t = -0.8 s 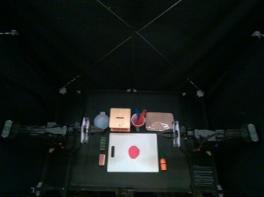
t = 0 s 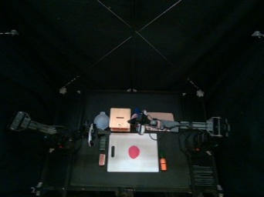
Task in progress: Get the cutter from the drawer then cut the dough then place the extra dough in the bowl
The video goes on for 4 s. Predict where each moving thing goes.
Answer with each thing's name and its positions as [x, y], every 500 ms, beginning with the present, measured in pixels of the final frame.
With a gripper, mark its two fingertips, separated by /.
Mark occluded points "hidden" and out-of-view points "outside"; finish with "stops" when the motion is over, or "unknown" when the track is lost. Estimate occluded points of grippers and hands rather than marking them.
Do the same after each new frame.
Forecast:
wooden drawer with red front: [120, 123] [120, 123] [120, 123] [120, 123] [120, 123] [120, 123] [120, 123] [120, 125] [119, 128]
left gripper: [111, 132]/[111, 133] [109, 132]/[109, 134] [115, 134]/[115, 135] [117, 132]/[118, 134] [118, 131]/[120, 132] [120, 129]/[122, 131] [120, 130]/[121, 131] [120, 132]/[121, 133] [120, 135]/[121, 136]
right gripper: [127, 122]/[127, 121] [122, 121]/[122, 119] stops

